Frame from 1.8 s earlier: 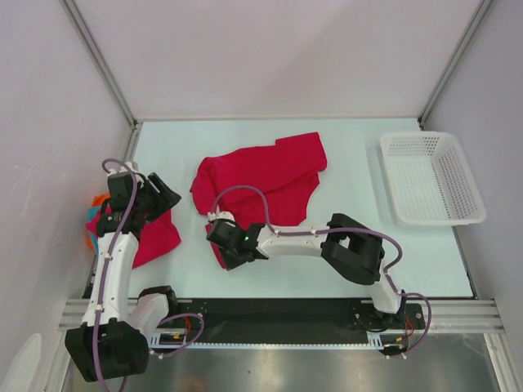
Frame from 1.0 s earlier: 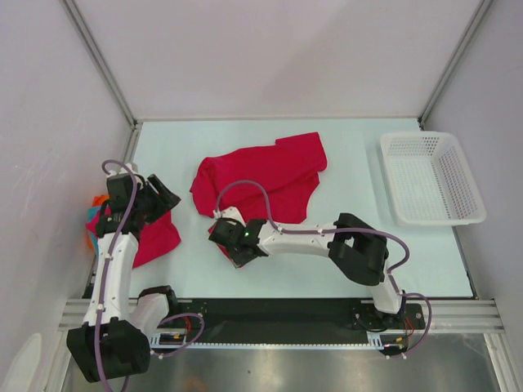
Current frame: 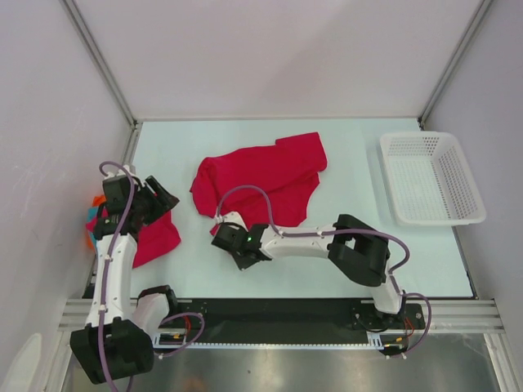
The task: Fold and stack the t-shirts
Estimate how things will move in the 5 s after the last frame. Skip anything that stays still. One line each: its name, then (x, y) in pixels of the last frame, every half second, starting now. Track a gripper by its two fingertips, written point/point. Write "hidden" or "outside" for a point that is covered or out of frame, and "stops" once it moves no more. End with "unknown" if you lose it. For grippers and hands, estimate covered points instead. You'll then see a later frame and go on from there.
loose red t-shirt: (258, 186) (260, 173) (264, 181) (267, 180) (273, 180) (279, 182) (292, 180) (294, 190) (275, 188) (268, 120) (268, 116)
robot's left gripper: (162, 210)/(176, 200) (181, 219)/(194, 209) (199, 219)/(212, 211) (207, 223)/(224, 216) (199, 226)/(217, 221) (216, 227)/(216, 227) (212, 174)/(212, 174) (161, 159)/(161, 159) (166, 136)/(166, 136) (154, 89)/(154, 89) (160, 123)/(160, 123)
robot's right gripper: (247, 260)/(247, 260) (287, 172)/(287, 172) (300, 184)/(300, 184) (318, 174)/(318, 174) (342, 169)/(342, 169) (346, 170)/(346, 170) (368, 156)/(368, 156) (428, 144)/(428, 144) (383, 95)/(383, 95) (388, 65)/(388, 65) (393, 103)/(393, 103)

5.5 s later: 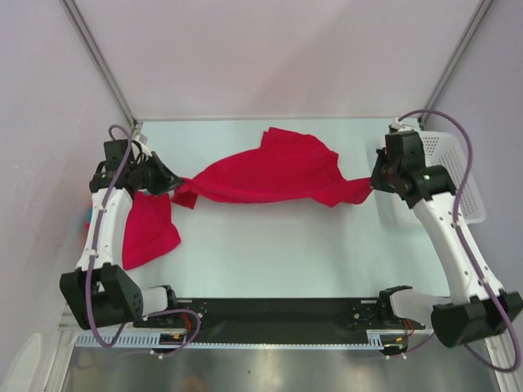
loose red t-shirt: (276, 171) (280, 184) (287, 207) (291, 214) (291, 214) (291, 214) (291, 214) (292, 213) (284, 205) (278, 198) (279, 197)
robot's left gripper: (183, 182)/(183, 182) (188, 207)/(189, 206) (191, 228)/(193, 227) (192, 235)/(195, 233) (181, 222)/(187, 218) (177, 198)/(185, 193) (192, 204)/(201, 199) (195, 212)/(207, 206) (202, 183)/(202, 183) (194, 150)/(196, 149) (181, 185)/(199, 174)
robot's right gripper: (376, 180)/(376, 180) (385, 198)/(385, 198) (395, 228)/(395, 228) (389, 233)/(394, 235) (384, 217)/(390, 219) (370, 182)/(377, 183) (364, 176)/(371, 178) (363, 174)/(369, 176) (366, 170)/(372, 172) (361, 163)/(367, 164) (340, 184)/(347, 184)

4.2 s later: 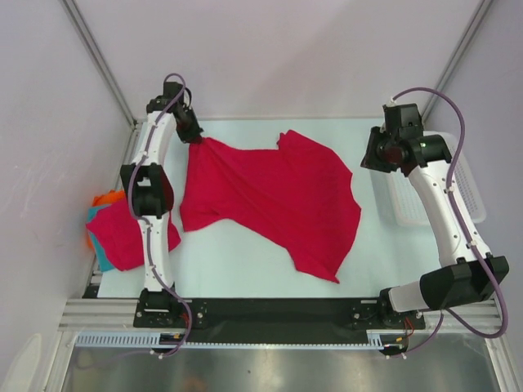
robot's left gripper: (201, 142)/(201, 142) (184, 175)/(199, 165) (177, 194)/(197, 184) (182, 218)/(200, 208) (194, 212)/(194, 212) (189, 206)/(189, 206) (185, 215)/(185, 215) stops
robot's right gripper: (363, 164)/(369, 165) (355, 165)/(361, 166) (330, 205)/(336, 206) (319, 230)/(325, 230) (311, 249)/(318, 249) (309, 273)/(317, 272) (310, 281)/(319, 281) (314, 276)/(324, 275) (321, 267)/(333, 266) (322, 268)/(331, 268) (329, 268)/(329, 268)

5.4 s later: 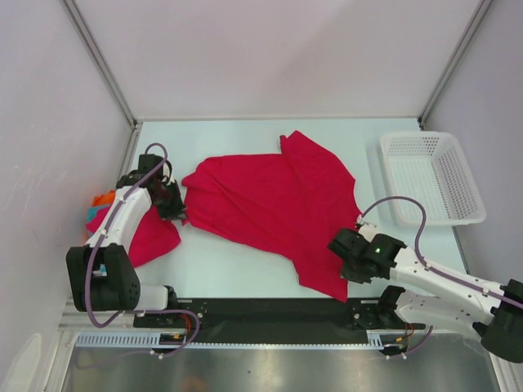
robot's left gripper: (186, 217)/(186, 217) (187, 226)/(189, 225) (187, 238)/(191, 236) (184, 246)/(189, 243) (184, 236)/(190, 234) (185, 241)/(191, 239) (173, 239)/(181, 237) (177, 239)/(185, 237) (185, 238)/(185, 238) (184, 233)/(184, 233) (182, 230)/(182, 230)
robot's right gripper: (347, 277)/(347, 277) (339, 275)/(348, 276) (335, 281)/(344, 282) (331, 293)/(341, 293) (329, 299)/(340, 299) (330, 299)/(335, 299) (329, 299)/(339, 299) (330, 299)/(337, 299) (334, 299)/(334, 299) (340, 295)/(340, 295) (337, 295)/(350, 295)

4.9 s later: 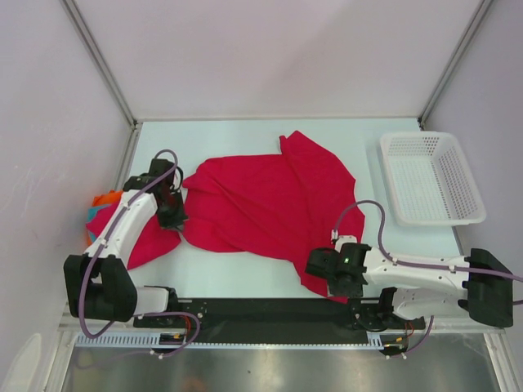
loose red t-shirt: (281, 211) (281, 211) (281, 211) (281, 211) (281, 209) (280, 206) (278, 197) stops
robot's left gripper: (182, 229)/(182, 229) (182, 230)/(182, 230) (185, 231)/(185, 231) (186, 230)/(186, 230) (186, 230)/(186, 230) (185, 213)/(185, 213) (166, 210)/(166, 210) (169, 209)/(169, 209) (178, 201)/(178, 201) (179, 195)/(179, 195) (181, 197)/(181, 197)
robot's right gripper: (337, 294)/(350, 294) (337, 299)/(351, 299) (337, 299)/(337, 299) (338, 297)/(338, 297) (339, 290)/(339, 290) (340, 262)/(340, 262) (366, 242)/(366, 242) (358, 226)/(358, 226) (356, 215)/(356, 215) (359, 204)/(359, 204) (354, 201)/(354, 201)

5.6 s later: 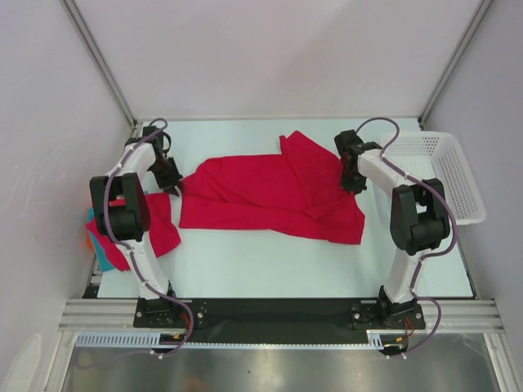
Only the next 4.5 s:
robot's left gripper: (179, 195)/(183, 193) (174, 192)/(183, 188) (180, 207)/(188, 203) (180, 204)/(189, 201) (180, 204)/(189, 200) (180, 204)/(189, 200) (180, 204)/(189, 200) (180, 213)/(190, 210) (175, 219)/(186, 217) (174, 228)/(185, 226)
robot's right gripper: (353, 193)/(354, 193) (342, 189)/(344, 189) (310, 223)/(313, 223) (314, 218)/(316, 218) (311, 207)/(312, 207) (311, 197)/(313, 197) (317, 186)/(318, 186) (334, 194)/(341, 194) (337, 219)/(347, 219) (341, 224)/(353, 225)

